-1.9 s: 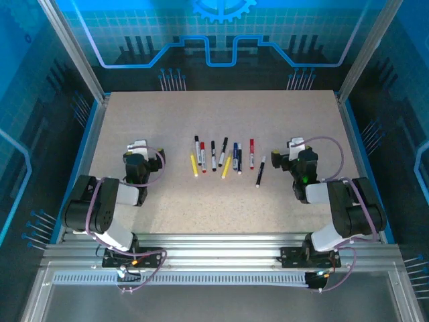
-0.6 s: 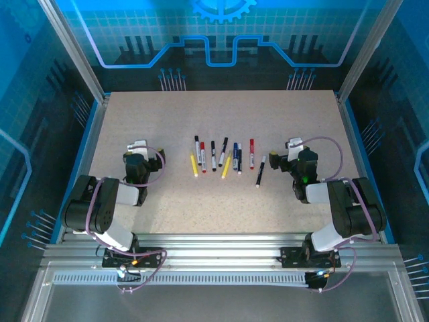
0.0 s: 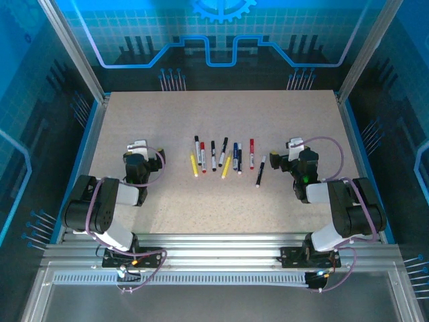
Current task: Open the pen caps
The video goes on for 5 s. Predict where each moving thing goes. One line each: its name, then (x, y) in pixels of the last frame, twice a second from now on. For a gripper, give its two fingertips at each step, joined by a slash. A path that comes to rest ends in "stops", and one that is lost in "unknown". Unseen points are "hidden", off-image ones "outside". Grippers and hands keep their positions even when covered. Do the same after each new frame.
robot's left gripper: (135, 152)/(157, 149) (135, 150)/(158, 148) (127, 132)/(151, 125) (143, 138)/(167, 133) (157, 137)/(179, 132) (178, 147)/(192, 144) (182, 150)/(192, 148) (184, 150)/(192, 149) (185, 152)/(192, 151) stops
robot's right gripper: (275, 152)/(297, 148) (275, 152)/(297, 148) (266, 135)/(290, 131) (238, 142)/(262, 135) (234, 143)/(253, 141) (231, 152)/(243, 151) (229, 157)/(241, 155) (229, 157)/(240, 156) (227, 160)/(238, 158) (223, 164)/(234, 162) (219, 163)/(230, 161)

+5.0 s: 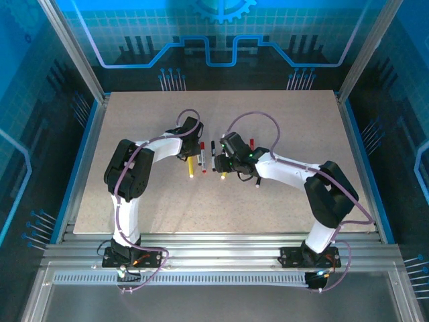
yellow marker: (190, 165) (194, 162) (202, 157) (207, 159) (209, 160) (209, 160) (208, 161) (207, 177) (226, 167) (276, 136) (300, 136)
yellow marker cap: (189, 155) (194, 152) (201, 146) (206, 147) (207, 147) (207, 148) (206, 149) hidden hidden hidden hidden
robot's left gripper: (187, 151)/(190, 150) (192, 148)/(195, 148) (200, 141)/(202, 141) (204, 142)/(206, 141) (201, 143)/(209, 140) (203, 143)/(209, 142) (206, 143)/(208, 143) (206, 144)/(207, 143) (199, 137)/(201, 137) (169, 134)/(171, 133) (155, 137)/(156, 137)
robot's right gripper: (219, 163)/(230, 161) (210, 166)/(222, 164) (198, 165)/(209, 165) (201, 164)/(209, 164) (207, 164)/(208, 165) (206, 166)/(207, 166) (206, 167)/(207, 167) (208, 180)/(209, 180) (218, 176)/(219, 176) (273, 135)/(274, 136) (299, 141)/(301, 141)

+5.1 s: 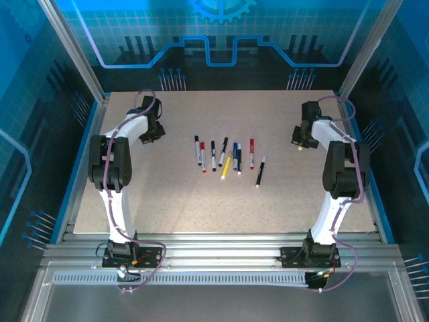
yellow marker: (303, 138) (307, 144) stops
robot's left gripper: (151, 138)/(153, 137) (144, 141)/(146, 140) (142, 143)/(147, 141) (143, 140)/(149, 138) (179, 125)/(186, 123) (189, 135)/(196, 134) (192, 137)/(199, 136) (194, 138)/(199, 137) stops
robot's right gripper: (301, 143)/(302, 143) (304, 149)/(308, 150) (303, 149)/(309, 151) (305, 144)/(313, 148) (261, 136)/(271, 136) (235, 153)/(246, 152) (233, 156)/(244, 154) (233, 156)/(243, 155) (231, 159)/(240, 159) (223, 156)/(232, 156) (214, 157)/(222, 157)

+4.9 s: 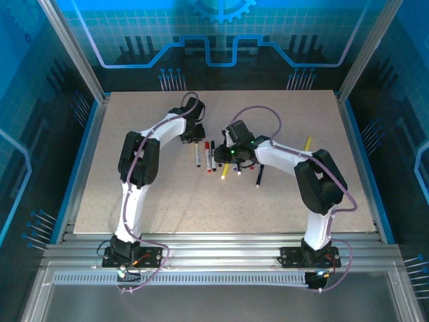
white marker with black end: (197, 153) (200, 150) (202, 149) (204, 149) (206, 151) (206, 153) (205, 152) (208, 167) (221, 164) (274, 145) (294, 145)
black marker cap: (196, 140) (198, 138) (201, 136) (203, 135) (204, 138) (204, 138) (203, 138) (206, 137) hidden (176, 140) (162, 142)
robot's left gripper: (194, 139)/(196, 139) (197, 136)/(199, 136) (201, 134)/(203, 134) (203, 133)/(205, 132) (203, 137)/(205, 136) (202, 138)/(207, 136) (205, 137)/(205, 137) (205, 134)/(207, 134) (195, 122)/(197, 121) (178, 138)/(179, 138) (160, 140)/(162, 140)
robot's right gripper: (216, 157)/(224, 157) (205, 156)/(214, 157) (200, 152)/(208, 154) (200, 152)/(204, 153) (205, 158)/(205, 158) (204, 158)/(205, 158) (204, 157)/(205, 157) (206, 172)/(207, 172) (221, 168)/(222, 168) (273, 150)/(274, 150) (294, 149)/(295, 149)

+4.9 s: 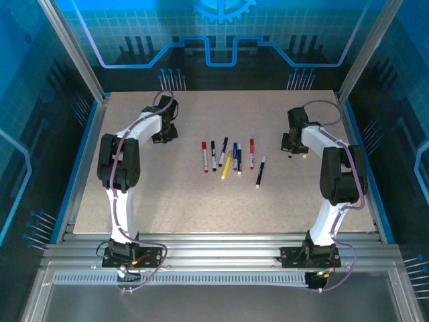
white marker with black end: (293, 145) (299, 147) (299, 149) (300, 150) (301, 150) hidden hidden (301, 150) stops
white marker with red end: (205, 158) (205, 158) (205, 158) (205, 158) (205, 158) (205, 158) (205, 158) (204, 159) (207, 157) (211, 155) (213, 154)
red marker cap: (204, 146) (204, 146) (204, 146) (204, 146) (204, 146) (204, 146) (204, 146) (204, 147) (207, 144) (211, 141) (212, 139)
robot's left gripper: (163, 139)/(165, 139) (155, 146)/(157, 146) (154, 146)/(159, 146) (157, 132)/(166, 130) (195, 140)/(204, 139) (199, 141)/(208, 140) (201, 145)/(207, 145) (202, 145)/(204, 145) (207, 136)/(209, 136) (211, 137)/(213, 137) (210, 140)/(215, 138)
robot's right gripper: (291, 149)/(292, 149) (298, 150)/(299, 150) (296, 152)/(303, 153) (290, 140)/(301, 142) (262, 144)/(275, 144) (258, 145)/(270, 145) (256, 146)/(268, 146) (243, 150)/(254, 150) (222, 154)/(230, 156) (208, 155)/(215, 158) (209, 160)/(210, 161)

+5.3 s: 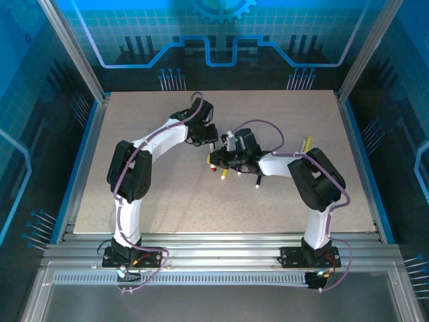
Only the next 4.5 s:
white marker with red end: (212, 155) (212, 164) (221, 175) (250, 155) (280, 148) (287, 148) (289, 151) (293, 153) (295, 154) hidden
red marker cap: (211, 140) (212, 139) hidden hidden (176, 142) (176, 144) (177, 145) (176, 146) (175, 145) hidden
robot's left gripper: (211, 140)/(214, 139) (210, 139)/(213, 138) (196, 116)/(200, 115) (178, 134)/(181, 133) (173, 139)/(176, 139) (173, 144)/(176, 143) (172, 144)/(177, 143) (171, 144)/(178, 143) (180, 133)/(188, 132) (208, 138)/(216, 138)
robot's right gripper: (207, 161)/(209, 161) (207, 170)/(209, 170) (216, 184)/(218, 184) (255, 155)/(258, 155) (283, 151)/(285, 151) (285, 153)/(287, 154) (286, 154)/(292, 156) (288, 155)/(296, 158) (279, 141)/(288, 143) (248, 149)/(258, 148)

